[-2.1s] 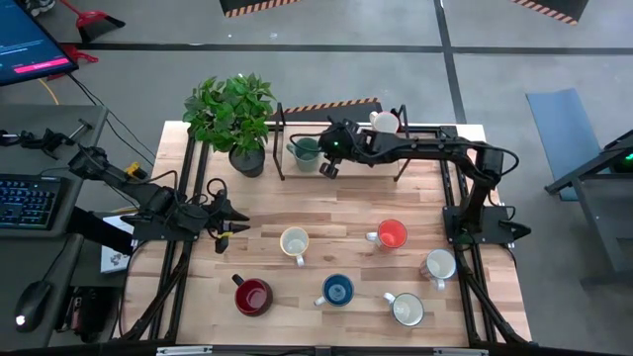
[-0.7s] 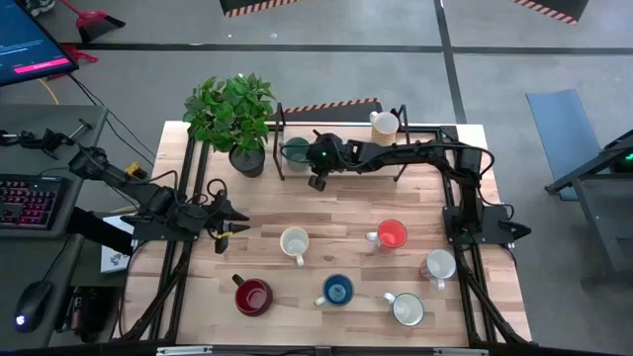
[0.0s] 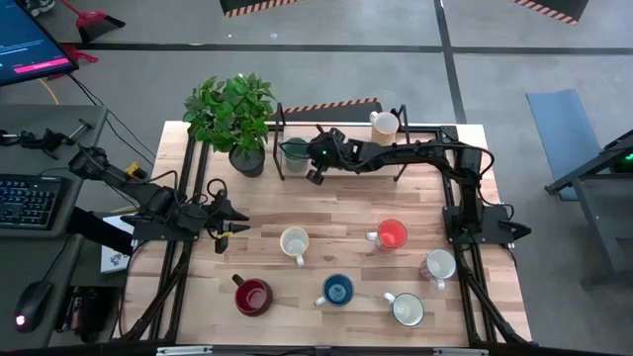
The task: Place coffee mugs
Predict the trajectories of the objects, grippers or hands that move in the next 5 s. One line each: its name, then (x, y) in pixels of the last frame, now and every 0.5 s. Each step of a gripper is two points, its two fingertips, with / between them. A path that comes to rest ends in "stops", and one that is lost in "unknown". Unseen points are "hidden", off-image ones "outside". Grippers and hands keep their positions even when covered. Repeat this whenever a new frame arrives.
orange mug: (390, 235) (390, 235) (390, 235) (390, 235) (389, 235) (388, 235) (386, 236) (386, 236) (384, 233) (383, 229) (378, 220)
robot's right gripper: (309, 156)/(311, 152) (316, 169)/(318, 166) (364, 191)/(365, 186) (379, 207)/(380, 202) (407, 223)/(409, 218) (403, 221)/(405, 216) (396, 217)/(400, 209) (394, 221)/(398, 211) (390, 223)/(393, 212) (382, 226)/(384, 219) (375, 202)/(375, 202)

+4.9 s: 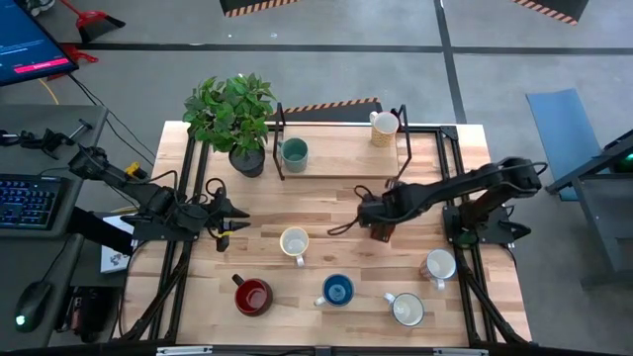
orange mug: (382, 226) (364, 193) (346, 159) (331, 133) (332, 138) (328, 139) stops
robot's right gripper: (379, 209)/(379, 209) (356, 157)/(356, 157) (337, 115)/(337, 115) (336, 124)/(336, 124) (335, 129)/(335, 129) (331, 130)/(331, 130) (331, 130)/(331, 130) (333, 134)/(333, 134) (329, 134)/(330, 132) (326, 129)/(329, 124) (336, 128)/(339, 122)

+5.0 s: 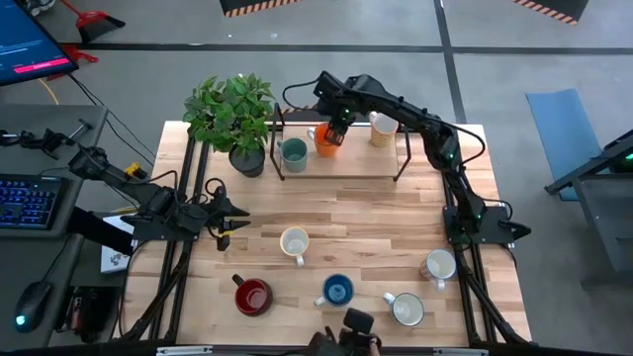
orange mug: (325, 140) (325, 140) (325, 140) (320, 139) (316, 138) (310, 136) (303, 133) (300, 131) stops
robot's right gripper: (336, 128)/(339, 122) (348, 140)/(351, 134) (346, 144)/(349, 138) (335, 141)/(338, 135) (328, 141)/(330, 135) (326, 135)/(329, 129) (318, 134)/(321, 128) (316, 140)/(319, 134) (315, 133)/(318, 127) (313, 133)/(315, 127) (335, 143)/(337, 137)

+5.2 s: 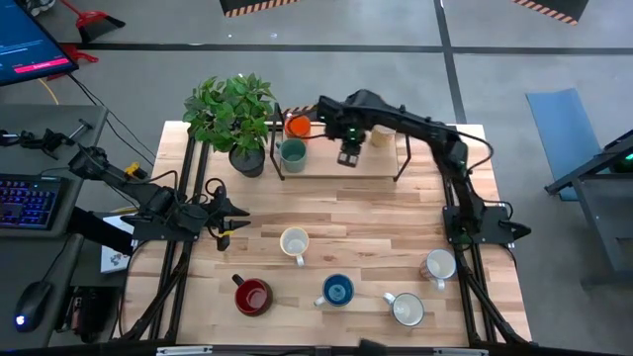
white patterned mug: (437, 267) (437, 267) (437, 267) (437, 267) (437, 267) (437, 267) (437, 267) (437, 267) (431, 260) (416, 244) (377, 193)
robot's right gripper: (353, 149)/(355, 142) (396, 185)/(398, 178) (423, 225)/(426, 220) (410, 221)/(412, 215) (412, 229)/(414, 223) (429, 248)/(431, 242) (436, 252)/(438, 245) (435, 255)/(437, 248) (432, 254)/(434, 249) (416, 229)/(416, 229) (381, 176)/(381, 176)

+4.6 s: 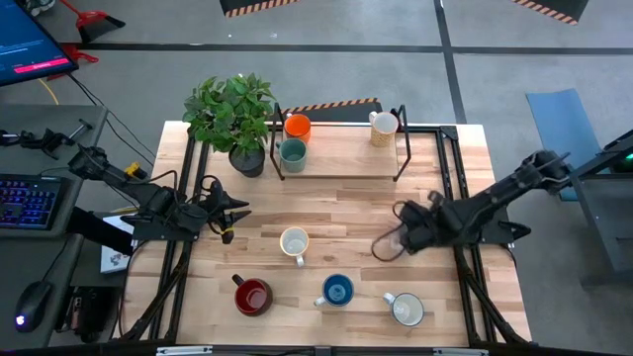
white patterned mug: (405, 235) (370, 183) (374, 170) (380, 162) (382, 161) (383, 159) stops
robot's right gripper: (410, 217)/(410, 217) (377, 164)/(377, 164) (373, 141)/(373, 141) (383, 151)/(383, 151) (385, 151)/(385, 151) (387, 149)/(387, 149) (386, 150)/(387, 148) (387, 150)/(389, 146) (388, 148)/(391, 142) (390, 143)/(393, 137) (393, 148)/(397, 143)

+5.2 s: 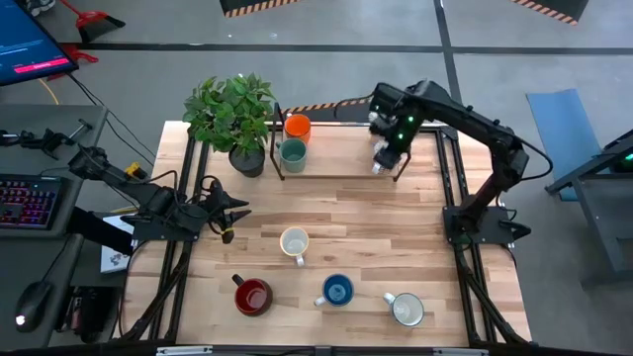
robot's left gripper: (249, 204)/(251, 211) (249, 204)/(251, 211) (260, 204)/(261, 210) (285, 213)/(285, 221) (294, 228)/(294, 235) (295, 230)/(295, 237) (298, 225)/(299, 232) stops
robot's right gripper: (384, 169)/(387, 164) (409, 243)/(409, 237) (446, 257)/(449, 253) (428, 249)/(430, 245) (424, 243)/(426, 239) stops

